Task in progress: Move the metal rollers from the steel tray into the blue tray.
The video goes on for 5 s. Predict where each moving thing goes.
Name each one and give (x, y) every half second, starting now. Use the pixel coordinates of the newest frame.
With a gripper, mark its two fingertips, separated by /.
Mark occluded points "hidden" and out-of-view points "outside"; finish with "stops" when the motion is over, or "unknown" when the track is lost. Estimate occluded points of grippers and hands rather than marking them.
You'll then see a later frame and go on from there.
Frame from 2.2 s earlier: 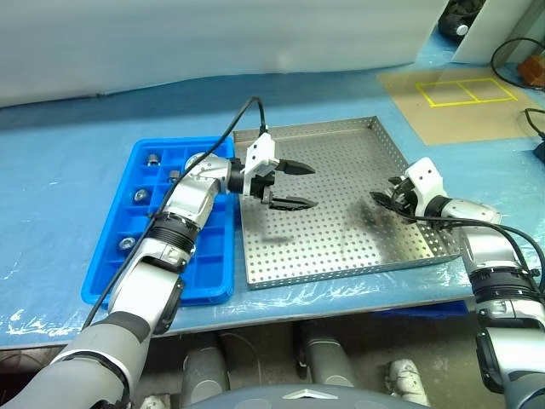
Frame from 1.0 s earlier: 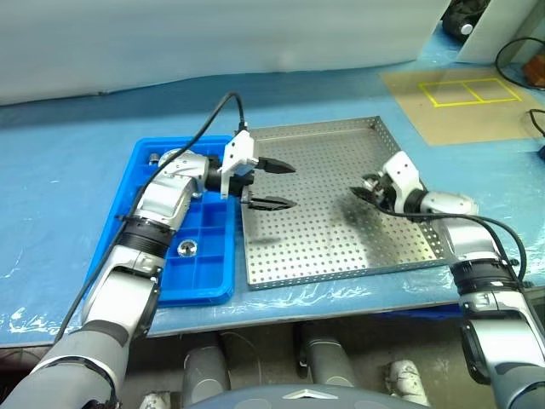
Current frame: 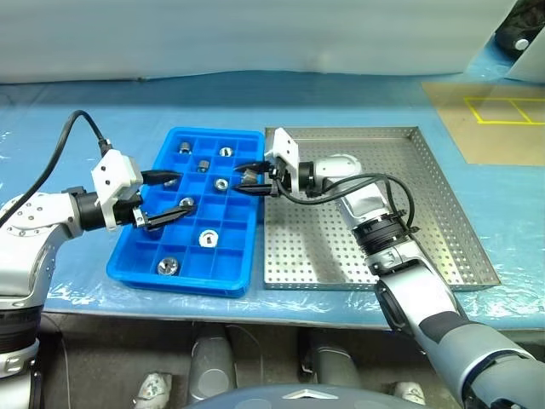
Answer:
metal roller: (249, 178) (242, 195) (240, 211) (244, 211) (231, 214) (224, 216) (218, 219) (216, 219) (224, 217) (232, 214) hidden
left gripper: (182, 175)/(197, 207) (183, 174)/(197, 206) (186, 172)/(199, 204) (214, 170)/(226, 203) (292, 171)/(297, 205) (305, 168)/(308, 201) (299, 163)/(303, 196) (271, 153)/(277, 185) (232, 149)/(242, 183) (193, 146)/(207, 180) (264, 171)/(276, 204)
right gripper: (233, 169)/(231, 187) (228, 175)/(226, 199) (228, 177)/(226, 206) (269, 152)/(261, 178) (377, 164)/(357, 182) (416, 180)/(390, 195) (435, 194)/(407, 207) (420, 187)/(391, 200) (374, 146)/(347, 156) (328, 106)/(303, 112) (345, 58)/(333, 57)

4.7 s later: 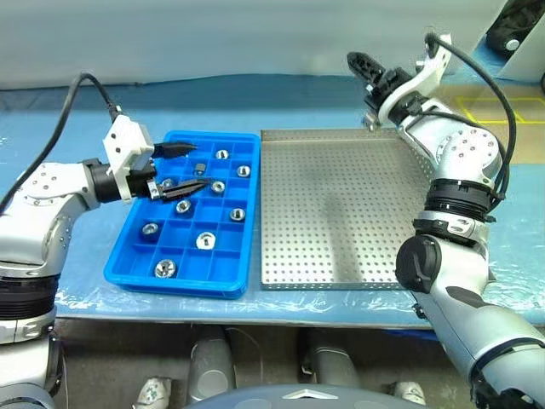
metal roller: (371, 121) (362, 128) (362, 137) (353, 134) (349, 134) (349, 134) (349, 133) (348, 131) (334, 155) (328, 193) (314, 213)
left gripper: (197, 147)/(211, 181) (294, 170)/(307, 201) (327, 132)/(344, 158) (341, 126)/(361, 152) (349, 125)/(371, 151) (348, 120)/(369, 143) (349, 120)/(364, 137) (350, 122)/(359, 130) (339, 149)/(348, 160) (332, 186)/(339, 202) (323, 187)/(331, 209)
right gripper: (358, 56)/(347, 55) (338, 62)/(326, 62) (326, 77)/(315, 79) (317, 74)/(306, 76) (311, 75)/(301, 78) (309, 78)/(298, 80) (308, 79)/(298, 81) (307, 80)/(297, 82) (321, 82)/(310, 84) (346, 97)/(335, 99) (343, 105)/(332, 106)

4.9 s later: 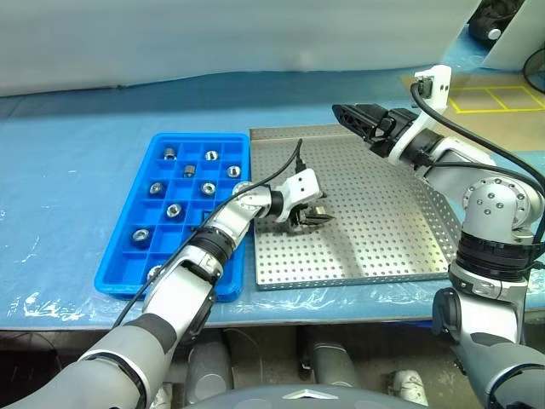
metal roller: hidden (227, 216) (229, 216) (233, 214) (235, 213) (235, 212) (235, 212) (238, 212) hidden hidden hidden
metal roller: (317, 213) (303, 213) (302, 214) (303, 215) (306, 215) (309, 214) (309, 210) (272, 202) (247, 224) (230, 248) (240, 261)
left gripper: (327, 195)/(335, 217) (308, 154)/(317, 176) (261, 174)/(268, 200) (231, 187)/(237, 214) (226, 187)/(234, 213) (221, 185)/(229, 212) (213, 180)/(219, 207) (184, 184)/(193, 210) (165, 197)/(178, 224) (153, 206)/(168, 234) (158, 199)/(175, 226)
right gripper: (343, 105)/(332, 107) (343, 104)/(331, 106) (326, 151)/(314, 164) (311, 185)/(301, 207) (303, 196)/(295, 216) (298, 201)/(293, 212) (297, 198)/(294, 206) (256, 187)/(255, 198) (228, 210)/(229, 221) (209, 235)/(212, 246) (212, 228)/(216, 245)

